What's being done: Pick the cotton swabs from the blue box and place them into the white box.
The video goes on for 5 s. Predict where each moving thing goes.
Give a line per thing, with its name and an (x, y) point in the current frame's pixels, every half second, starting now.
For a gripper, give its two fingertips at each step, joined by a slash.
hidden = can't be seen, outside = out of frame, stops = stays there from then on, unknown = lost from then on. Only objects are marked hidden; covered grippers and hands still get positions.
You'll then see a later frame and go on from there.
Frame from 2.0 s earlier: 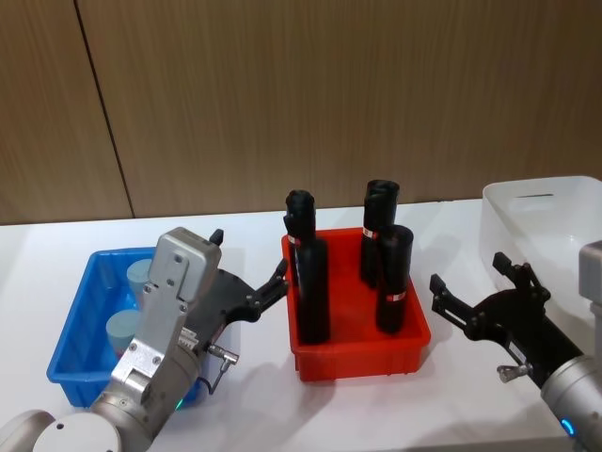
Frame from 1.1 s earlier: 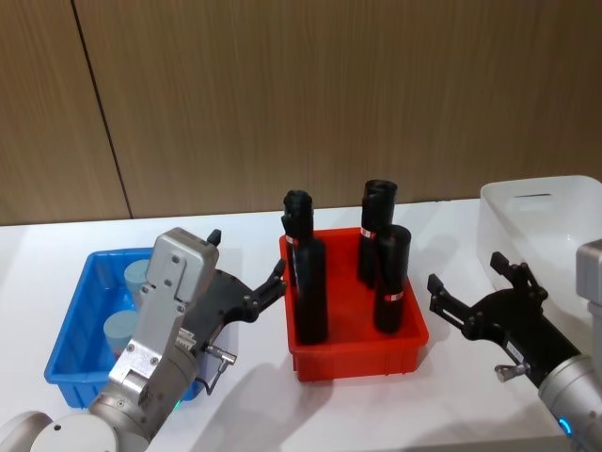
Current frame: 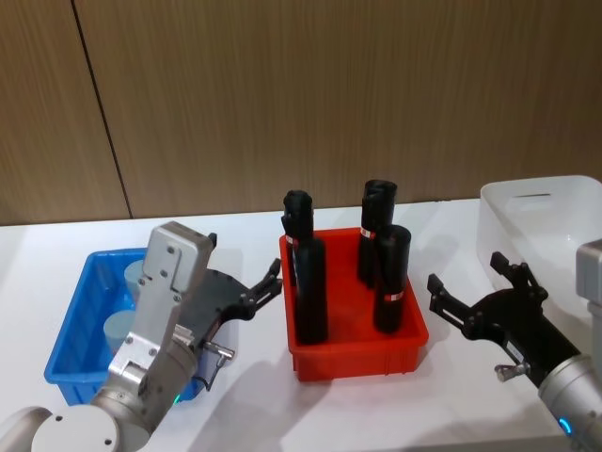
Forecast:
cotton swab jar with blue lid: (129, 340) (129, 340) (129, 340) (129, 340) (129, 340) (129, 340) (129, 340) (132, 339) (137, 328) (157, 301) (199, 272)
robot's left gripper: (212, 241)/(273, 265) (167, 257)/(226, 273) (117, 275)/(176, 285) (95, 293)/(153, 298) (93, 306)/(150, 311) (101, 319)/(155, 324) (107, 324)/(160, 331) (109, 324)/(158, 332) (115, 315)/(150, 322) (137, 277)/(172, 288) (180, 243)/(215, 259)

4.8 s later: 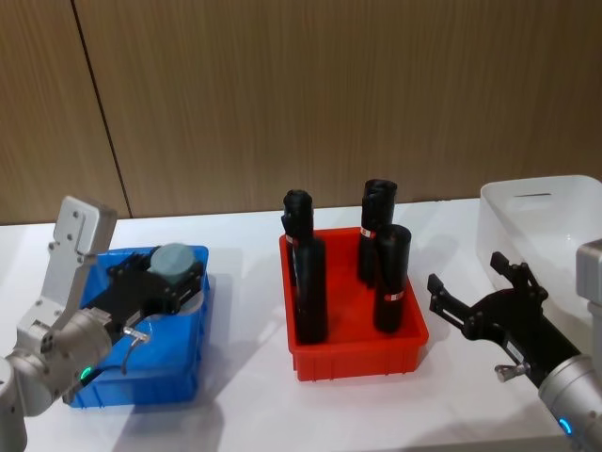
cotton swab jar with blue lid: (178, 279) (230, 261) (282, 257) (311, 256) (323, 255) stops
robot's left gripper: (160, 255)/(195, 269) (217, 233)/(250, 251) (279, 227)/(309, 248) (306, 225)/(334, 246) (314, 224)/(342, 246) stops
robot's right gripper: (432, 277)/(492, 255) (432, 277)/(492, 255) (432, 277)/(492, 255) (432, 277)/(492, 255) (416, 289)/(473, 263) (380, 314)/(430, 285) (352, 316)/(398, 287) (331, 307)/(377, 279) (312, 297)/(357, 269) (303, 289)/(348, 260) (294, 290)/(339, 260)

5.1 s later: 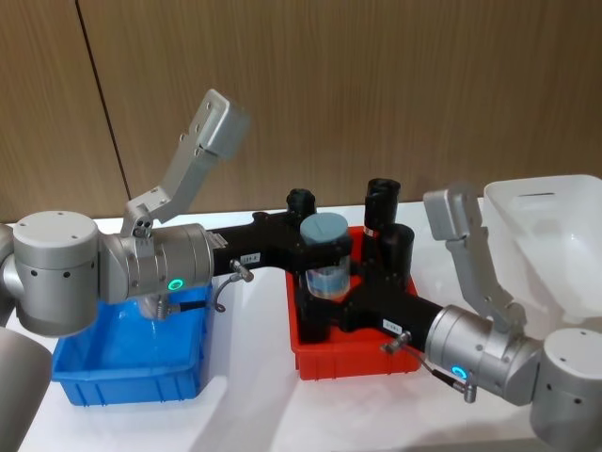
cotton swab jar with blue lid: (325, 255) (324, 255) (322, 253) (329, 250) (337, 247) (396, 234) (468, 219) (534, 212) (578, 215) (565, 286) (561, 303)
robot's right gripper: (292, 290)/(337, 259) (288, 281)/(327, 255) (292, 270)/(321, 251) (292, 265)/(322, 246) (301, 263)/(331, 246) (353, 248)/(384, 235) (430, 228)/(462, 218) (513, 217)/(548, 212) (554, 221)/(591, 217) (554, 221)/outside (556, 219)/outside

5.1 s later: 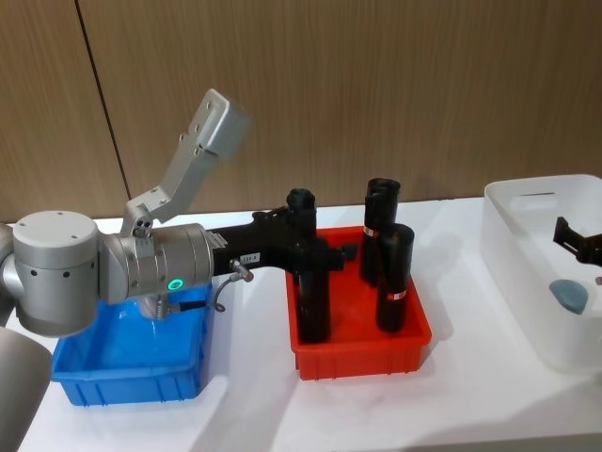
robot's left gripper: (309, 219)/(351, 251) (309, 219)/(351, 251) (295, 224)/(339, 257) (273, 228)/(322, 262) (250, 231)/(304, 264) (226, 234)/(286, 264) (216, 236)/(278, 264) stops
robot's right gripper: (556, 219)/outside (556, 218)/outside (524, 230)/(583, 221) (476, 253)/(535, 237) (435, 275)/(496, 253) (432, 277)/(492, 255) (432, 277)/(492, 255) (432, 277)/(492, 255) (428, 278)/(486, 255) (417, 269)/(469, 246) (405, 258)/(452, 237)

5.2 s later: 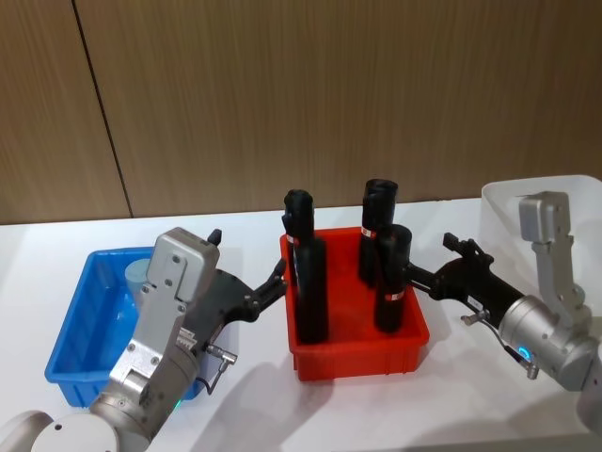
black garbage bag roll: (392, 279) (392, 279) (392, 277) (390, 277) (388, 278) (389, 275) (392, 259) (402, 219) (441, 179) (509, 168) (568, 182)
robot's right gripper: (398, 255)/(443, 235) (387, 247)/(431, 229) (384, 242)/(426, 223) (379, 241)/(421, 223) (363, 247)/(402, 226) (363, 244)/(386, 230) (366, 226)/(387, 213) (374, 184)/(398, 169) (420, 134)/(448, 119) (488, 117)/(520, 103) (557, 128)/(591, 116)

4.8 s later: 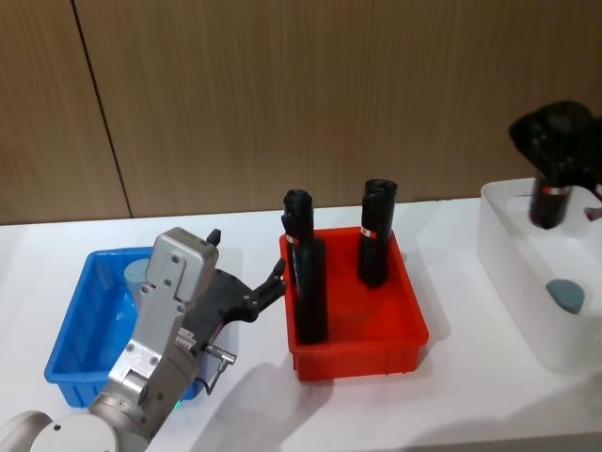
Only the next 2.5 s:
black garbage bag roll: (559, 167) (588, 213) (600, 278) (587, 268) (550, 262) (545, 266)
robot's right gripper: (538, 124)/(572, 111) (586, 135)/outside (597, 139)/outside outside stops

